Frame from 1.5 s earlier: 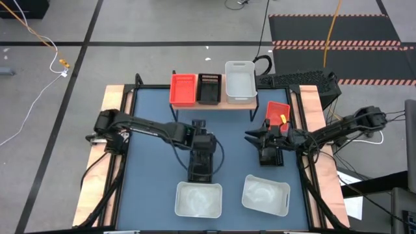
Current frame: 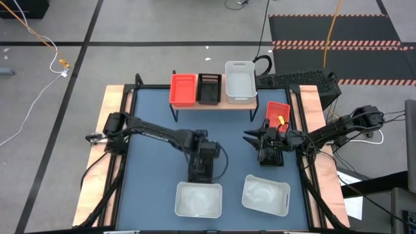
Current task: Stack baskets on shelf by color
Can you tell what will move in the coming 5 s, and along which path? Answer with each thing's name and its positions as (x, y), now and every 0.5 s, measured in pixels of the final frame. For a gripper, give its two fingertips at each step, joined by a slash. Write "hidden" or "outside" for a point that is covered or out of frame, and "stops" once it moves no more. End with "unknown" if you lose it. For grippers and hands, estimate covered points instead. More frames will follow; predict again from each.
black slotted basket: (200, 167) (200, 161) (200, 156) (200, 151) (200, 149) (200, 149) (201, 149) (208, 139) (211, 115) (209, 85) (209, 86)
robot's left gripper: (205, 147)/(205, 156) (200, 137)/(201, 143) (202, 135)/(202, 142) (205, 162)/(204, 171) (204, 162)/(204, 167) (203, 163)/(203, 166) (201, 161)/(201, 162) (207, 149)/(207, 150) (212, 115)/(212, 115) (208, 87)/(208, 87) (207, 90)/(207, 92)

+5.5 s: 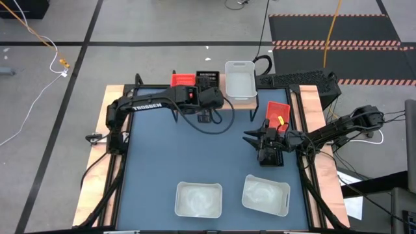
robot's left gripper: (211, 93)/(211, 99) (214, 101)/(215, 109) (212, 93)/(214, 101) (210, 89)/(211, 94) (211, 101)/(212, 104) (212, 117)/(212, 120) (183, 168)/(181, 171) (193, 173)/(192, 176) (200, 161)/(201, 164) (220, 187)/(223, 193) (220, 191)/(224, 194)
robot's right gripper: (242, 137)/(243, 132) (242, 137)/(243, 132) (242, 137)/(243, 132) (242, 137)/(243, 133) (242, 137)/(243, 133) (242, 137)/(243, 133) (242, 138)/(243, 134) (243, 137)/(243, 133) (243, 135)/(244, 131) (242, 143)/(242, 139) (246, 154)/(246, 150)

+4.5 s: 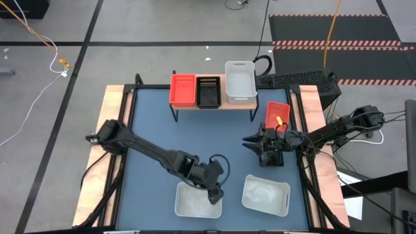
white plastic basket: (198, 200) (201, 194) (203, 188) (205, 184) (205, 185) (209, 181) (216, 174) (223, 166) (236, 122) (240, 85) (240, 67)
robot's left gripper: (220, 187)/(223, 193) (220, 191)/(224, 194) (215, 196)/(216, 196) (217, 196)/(218, 200) (214, 207)/(215, 216) (210, 207)/(212, 215) (199, 214)/(199, 214) (208, 208)/(207, 208) (227, 145)/(227, 145) (238, 88)/(238, 88) (237, 91)/(237, 91)
robot's right gripper: (242, 143)/(242, 139) (246, 154)/(246, 150) (249, 157)/(248, 153) (249, 158)/(248, 154) (249, 160)/(248, 156) (249, 159)/(248, 155) (249, 162)/(249, 158) (249, 160)/(249, 156) stops

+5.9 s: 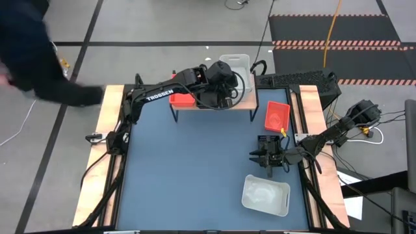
robot's left gripper: (232, 83)/(233, 89) (234, 100)/(234, 107) (243, 145)/(242, 152) (254, 147)/(255, 154) (247, 133)/(247, 140) (260, 140)/(259, 147) (276, 138)/(275, 144) (272, 127)/(273, 133) (268, 126)/(268, 132) stops
robot's right gripper: (249, 158)/(249, 154) (249, 158)/(249, 154) (251, 154)/(251, 149) (263, 122)/(267, 118) (272, 114)/(276, 111) (274, 105)/(279, 102) (278, 102)/(282, 99) (280, 98)/(284, 96) stops

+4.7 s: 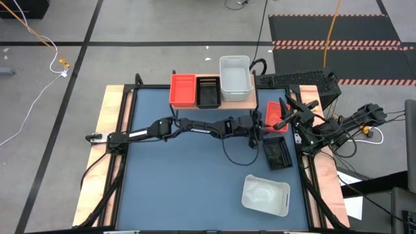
black slotted basket: (278, 153) (278, 153) (278, 153) (278, 153) (278, 153) (278, 153) (278, 155) (280, 158) (283, 162) stops
robot's left gripper: (271, 126)/(270, 131) (268, 127)/(267, 132) (269, 126)/(267, 131) (268, 129)/(266, 134) (269, 127)/(268, 132) (268, 127)/(267, 132) (270, 134)/(270, 136) (271, 125)/(270, 131) (272, 129)/(269, 136) (276, 139)/(274, 145) (272, 134)/(268, 140)

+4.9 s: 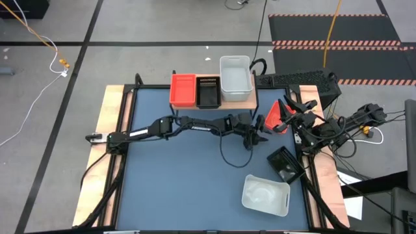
red plastic basket: (280, 117) (280, 117) (280, 117) (280, 117) (280, 117) (280, 117) (280, 117) (280, 117) (280, 117) (280, 121) (279, 129)
robot's left gripper: (271, 134)/(268, 140) (276, 127)/(273, 133) (272, 127)/(269, 132) (269, 122)/(266, 129) (269, 124)/(266, 130) (269, 129)/(267, 132) (272, 125)/(269, 131) (269, 124)/(266, 128) (269, 125)/(267, 127) (267, 130)/(267, 131) (265, 140)/(265, 140)

